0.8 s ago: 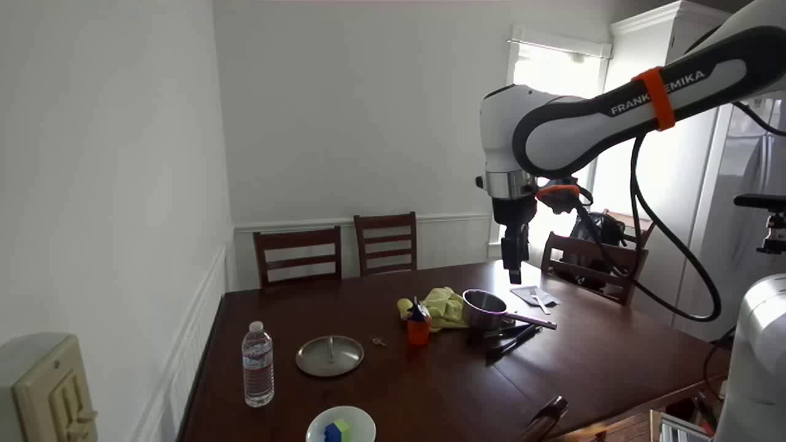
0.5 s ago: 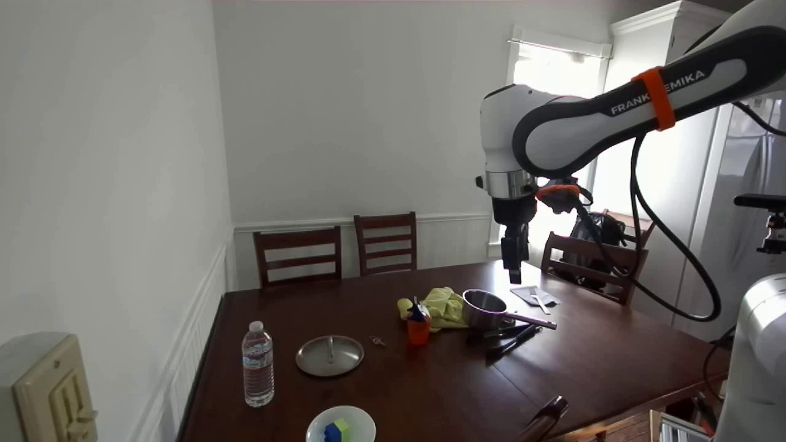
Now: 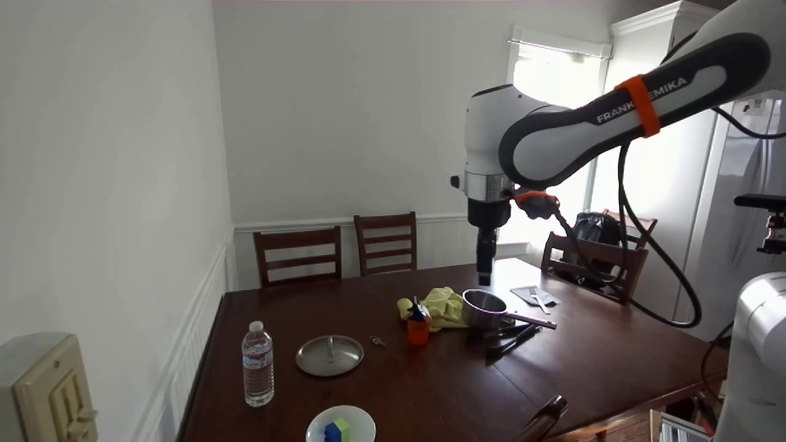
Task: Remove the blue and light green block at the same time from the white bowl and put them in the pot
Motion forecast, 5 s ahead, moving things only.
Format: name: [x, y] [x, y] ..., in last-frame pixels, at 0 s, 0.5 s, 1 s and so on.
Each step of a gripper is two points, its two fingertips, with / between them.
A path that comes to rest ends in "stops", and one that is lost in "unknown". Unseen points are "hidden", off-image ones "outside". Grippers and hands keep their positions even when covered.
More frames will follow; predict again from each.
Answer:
blue block: [333, 433] [333, 433] [333, 433] [333, 433] [332, 433] [332, 433] [346, 404] [364, 366] [379, 334] [412, 319] [458, 299]
light green block: [341, 430] [341, 430] [341, 430] [341, 430] [341, 430] [341, 430] [356, 402] [374, 367] [389, 336] [419, 322] [465, 302]
gripper: [486, 259]/[483, 282] [395, 297]/[394, 320] [352, 372]/[360, 396] [344, 375]/[355, 399] [335, 401]/[349, 427] [329, 420]/outside [323, 431]/outside [340, 356]/[343, 368] [379, 331]/[380, 341] [412, 315]/[410, 323] [466, 295]/[462, 302]

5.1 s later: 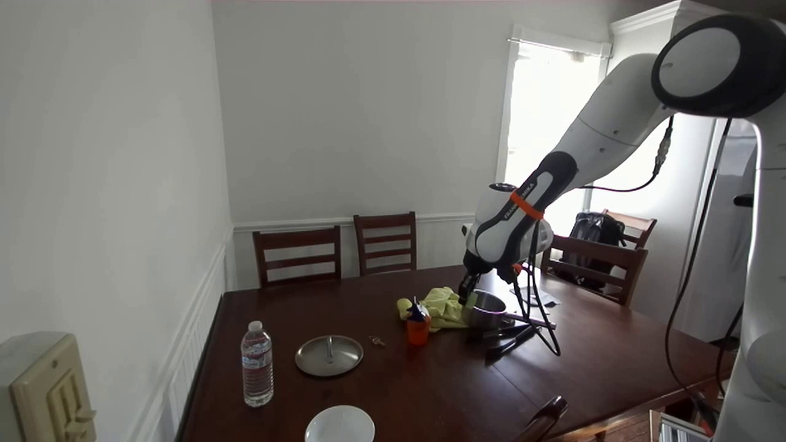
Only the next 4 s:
blue block: [464, 296] [464, 287] [493, 269] hidden hidden hidden hidden [470, 274] [474, 306]
light green block: [472, 300] [470, 291] [499, 273] [489, 280] [484, 290] [482, 301] [476, 296] [477, 276] [481, 306]
gripper: [465, 296]/[461, 303] [467, 287]/[460, 292] [500, 273]/[492, 275] [496, 286]/[488, 287] [486, 288]/[478, 289] [481, 298]/[473, 301] [478, 288]/[461, 297] [488, 256]/[470, 268] [497, 269]/[476, 278]

